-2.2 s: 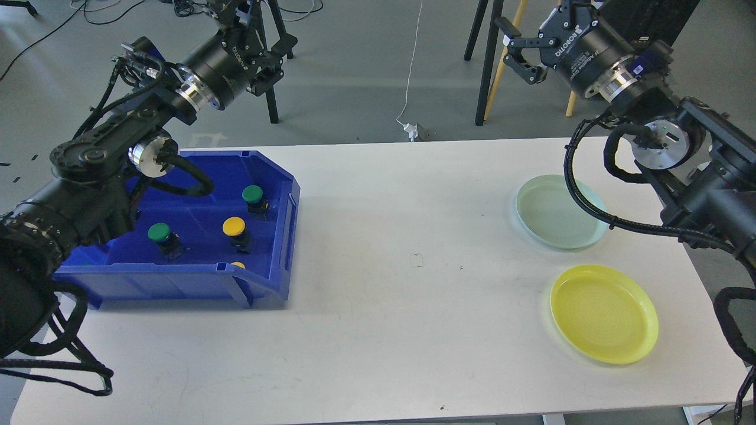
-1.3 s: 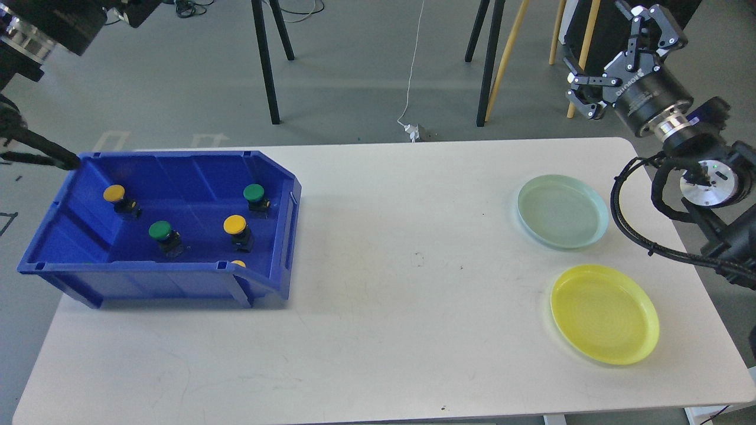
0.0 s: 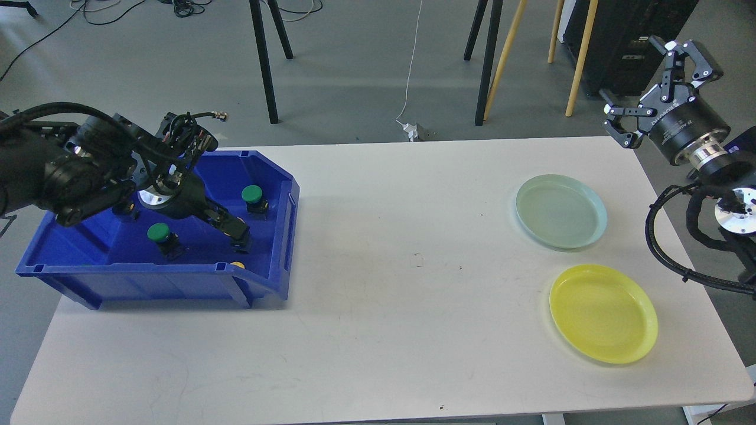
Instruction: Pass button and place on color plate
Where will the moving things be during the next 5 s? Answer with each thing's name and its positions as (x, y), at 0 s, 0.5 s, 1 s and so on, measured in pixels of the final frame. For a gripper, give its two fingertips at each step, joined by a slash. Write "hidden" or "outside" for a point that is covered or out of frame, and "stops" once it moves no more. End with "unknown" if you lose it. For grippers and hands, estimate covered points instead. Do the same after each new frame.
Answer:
yellow push button: (237, 234) (237, 234) (237, 234) (237, 232) (252, 195) (347, 120) (435, 120) (448, 123) (448, 124) (448, 124) (462, 132)
robot's left gripper: (236, 228)/(202, 207) (245, 237)/(213, 217) (247, 233)/(222, 217) (235, 230)/(233, 229) (206, 177)/(205, 176) (350, 112)/(348, 113) (427, 118)/(427, 120) (431, 122)/(430, 124) (431, 123)/(430, 125) (430, 125)/(429, 127) (426, 106)/(416, 138)
robot's right gripper: (653, 39)/(605, 87) (651, 48)/(605, 95) (643, 57)/(598, 104) (640, 61)/(595, 107) (644, 61)/(599, 107) (619, 36)/(583, 90) (519, 106)/(496, 152) (499, 104)/(469, 152) (476, 96)/(449, 141) (454, 109)/(448, 119) (455, 114)/(455, 114)

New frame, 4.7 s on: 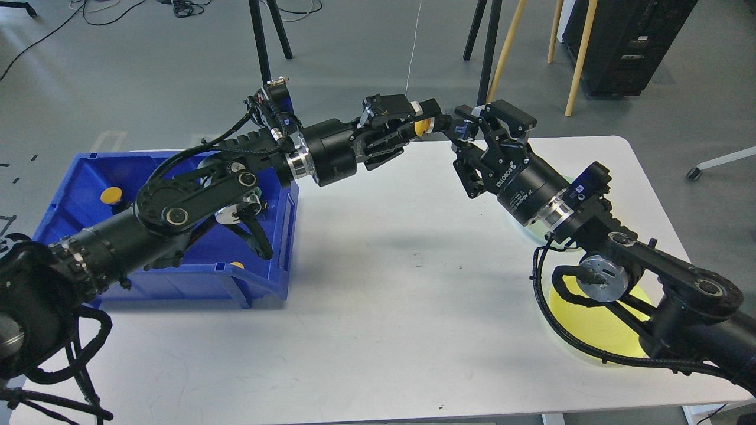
yellow push button: (448, 124) (468, 136) (559, 218) (602, 281) (622, 301) (637, 309) stops
green push button: hidden hidden hidden (164, 240) (164, 240) (164, 240) (164, 240) (166, 240) (167, 239) (169, 235) (202, 191)
robot's left gripper: (430, 124)/(429, 126) (427, 101)/(418, 137) (426, 101)/(417, 137) (423, 99)/(413, 136) (245, 137)/(212, 139) (165, 228)/(126, 212) (174, 238)/(135, 225) (171, 245)/(140, 236) (174, 240)/(149, 232) (162, 228)/(158, 227) (195, 176)/(192, 175)
robot's right gripper: (452, 112)/(451, 115) (465, 118)/(465, 118) (574, 213)/(574, 213) (614, 281)/(594, 292) (643, 279)/(593, 300) (663, 112)/(601, 141) (653, 123)/(595, 154) (653, 134)/(595, 164) (654, 141)/(597, 169) stops

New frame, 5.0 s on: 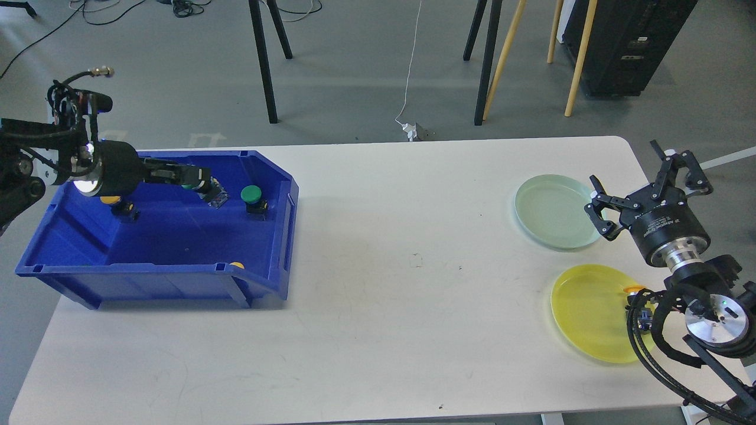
green push button: (204, 188) (396, 116) (411, 125) (423, 134) (422, 135) (422, 134) (429, 129) (537, 178) (580, 206) stops
robot's left gripper: (201, 170)/(197, 170) (382, 111)/(381, 115) (402, 128)/(401, 132) (402, 129)/(401, 133) (401, 129)/(400, 133) (401, 129)/(400, 133) (402, 115)/(395, 146) (401, 114)/(394, 145) stops
robot's right gripper: (651, 141)/(596, 174) (588, 137)/(556, 180) (489, 128)/(465, 172) (450, 116)/(428, 160) (435, 117)/(420, 148) (431, 124)/(427, 130) (436, 124)/(436, 124) (550, 158)/(550, 158) (600, 213)/(590, 224) (605, 191)/(574, 225) (579, 146)/(545, 183)

